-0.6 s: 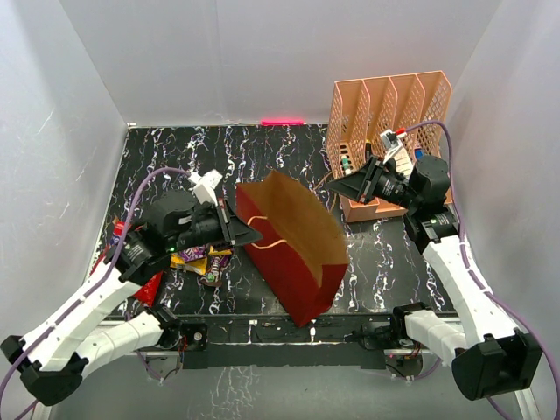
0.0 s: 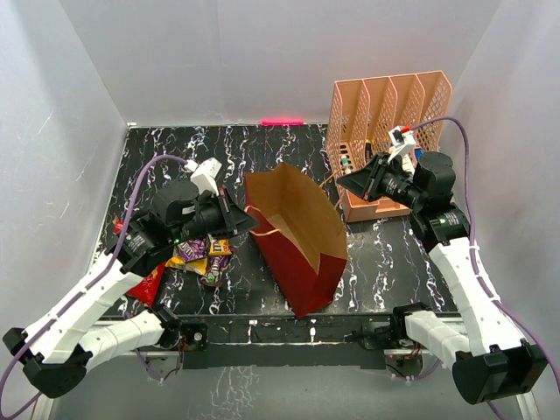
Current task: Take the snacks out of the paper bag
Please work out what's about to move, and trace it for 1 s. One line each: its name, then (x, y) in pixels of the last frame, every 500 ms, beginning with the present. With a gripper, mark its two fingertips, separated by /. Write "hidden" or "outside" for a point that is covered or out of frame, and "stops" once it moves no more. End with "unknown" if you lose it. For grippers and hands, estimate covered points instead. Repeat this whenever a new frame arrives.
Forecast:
robot's left gripper: (258, 223)/(259, 222) (234, 223)/(258, 220) (182, 173)/(218, 173)
robot's right gripper: (339, 178)/(339, 178) (336, 181)/(352, 177) (374, 170)/(409, 164)

